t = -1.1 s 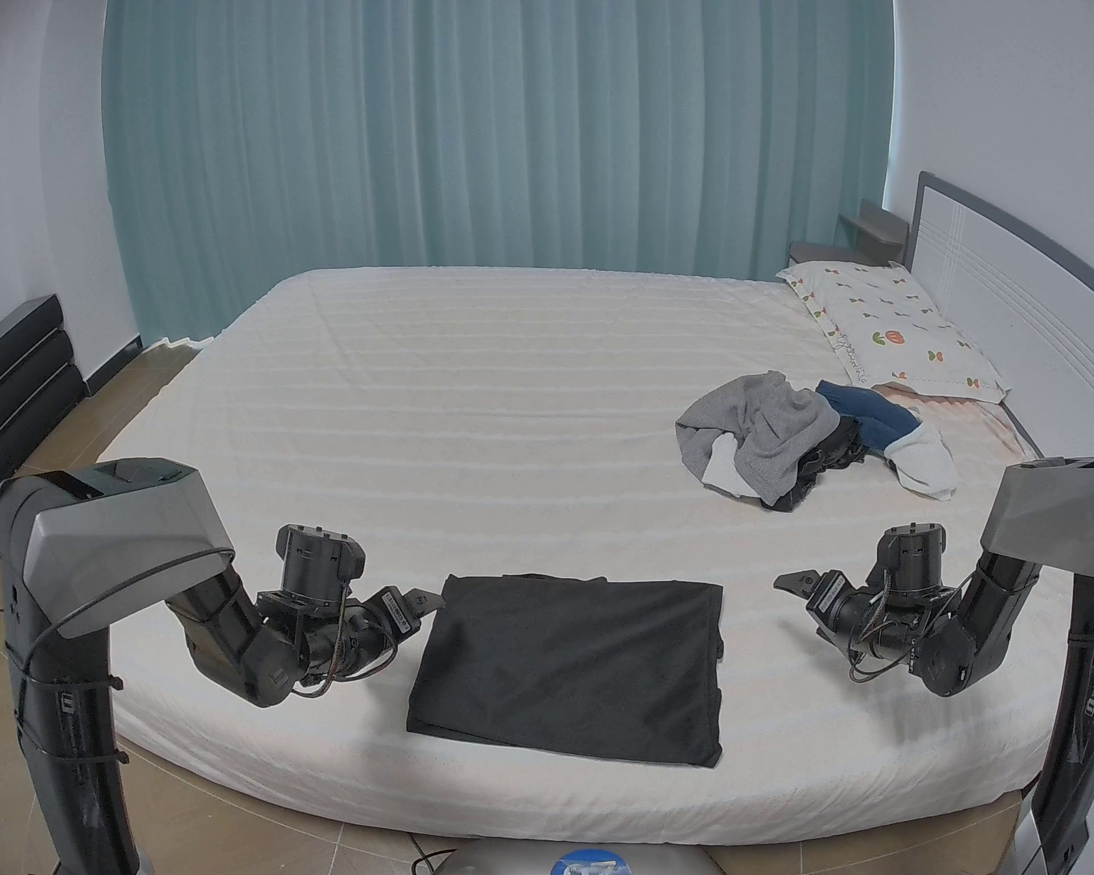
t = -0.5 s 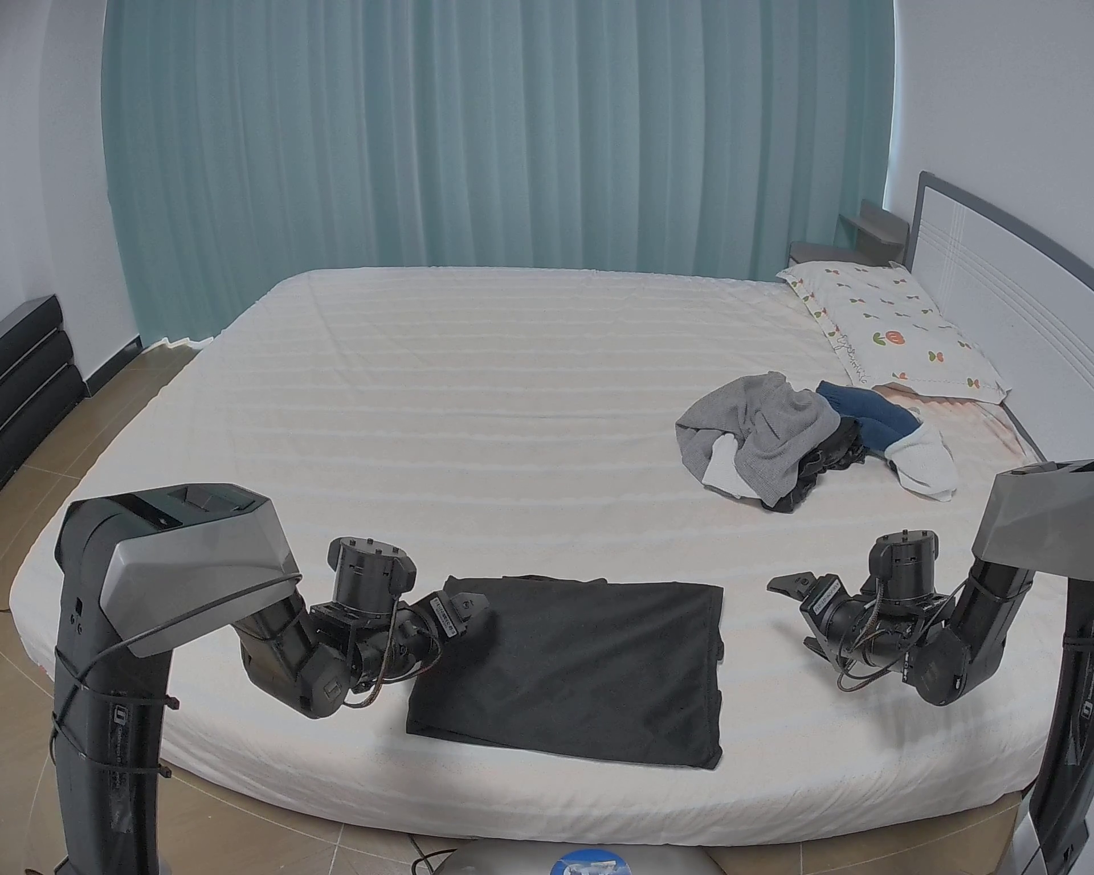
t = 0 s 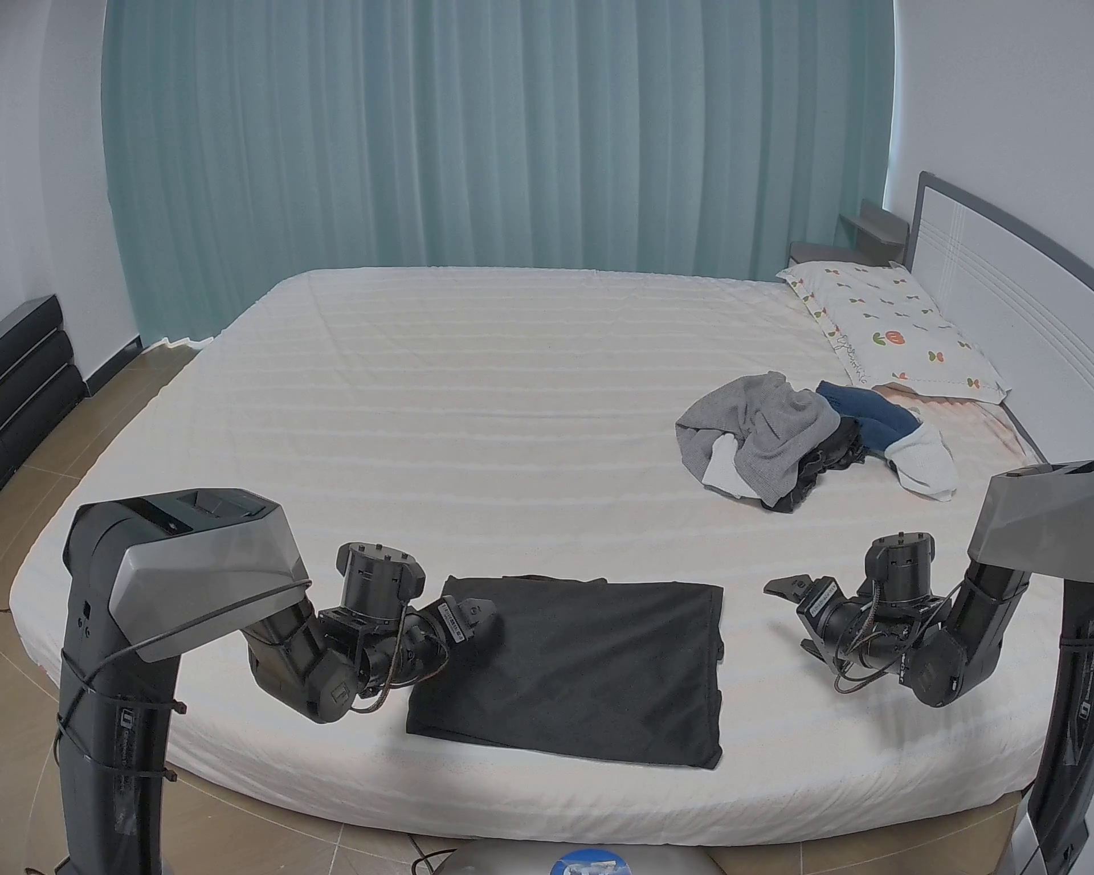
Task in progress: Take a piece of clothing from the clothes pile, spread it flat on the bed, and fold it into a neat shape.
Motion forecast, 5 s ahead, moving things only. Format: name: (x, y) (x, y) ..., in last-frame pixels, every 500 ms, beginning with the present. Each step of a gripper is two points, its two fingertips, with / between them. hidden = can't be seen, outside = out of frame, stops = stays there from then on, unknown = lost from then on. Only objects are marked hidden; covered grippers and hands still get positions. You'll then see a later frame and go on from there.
robot's left gripper: (427, 640)/(484, 609) (442, 627)/(446, 625) (439, 624)/(442, 621) (431, 621)/(434, 618) (422, 621)/(425, 618) (418, 623)/(421, 621) (418, 625)/(421, 623) (419, 634)/(423, 632) (402, 652)/(449, 619) (362, 637)/(418, 593) (313, 585)/(373, 542)
robot's right gripper: (771, 580)/(804, 635) (770, 581)/(804, 635) (770, 582)/(805, 636) (770, 581)/(805, 635) (763, 581)/(798, 635) (758, 581)/(794, 635) (747, 579)/(785, 633) (731, 582)/(772, 634) (720, 591)/(762, 641) (731, 591)/(778, 636) (811, 563)/(865, 596)

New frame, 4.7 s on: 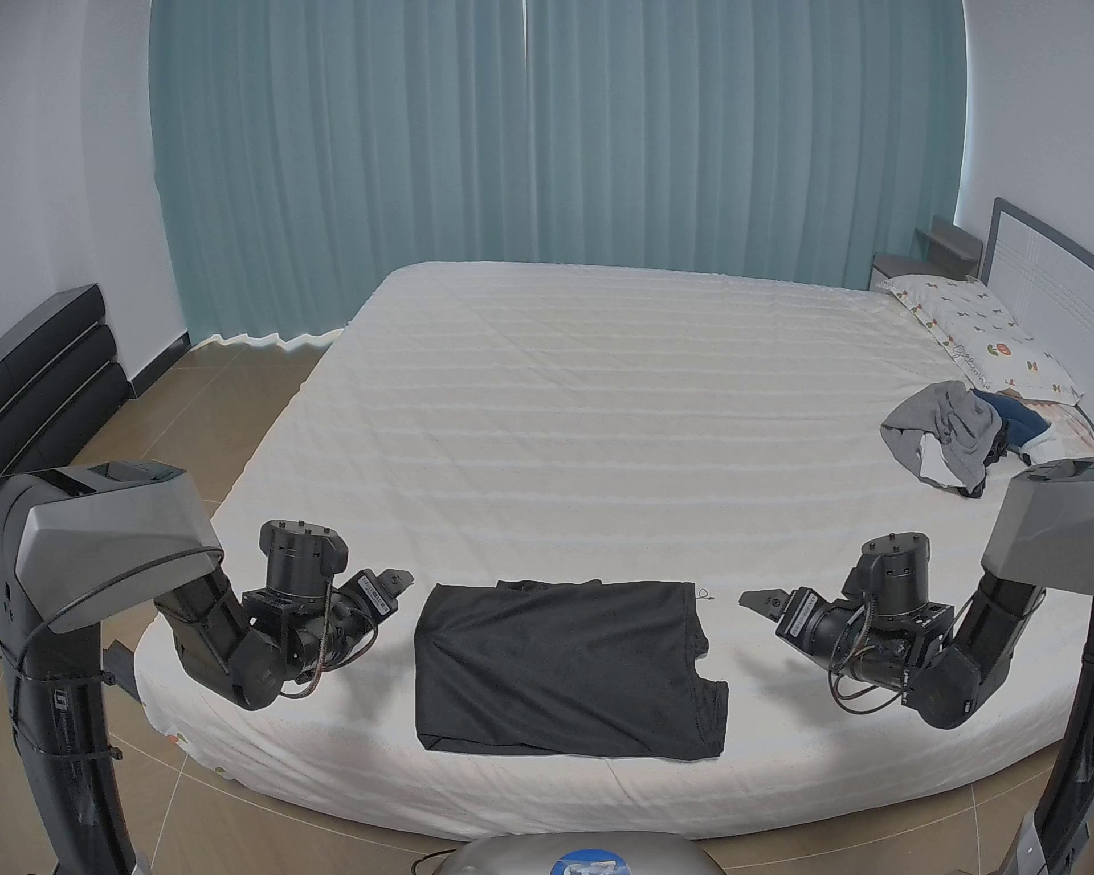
robot's left gripper: (347, 622)/(403, 576) (273, 558)/(338, 520) (154, 502)/(221, 464) (37, 535)/(100, 513) outside/(24, 642) outside/(31, 692) (6, 715)/(72, 729) (24, 715)/(97, 745) (59, 731)/(139, 779) (56, 730)/(133, 773) unknown
robot's right gripper: (752, 589)/(805, 627) (869, 547)/(925, 570) (985, 608)/(1043, 595) (1032, 719)/(1092, 680) (1080, 684)/outside (1013, 751)/(1076, 703) stops

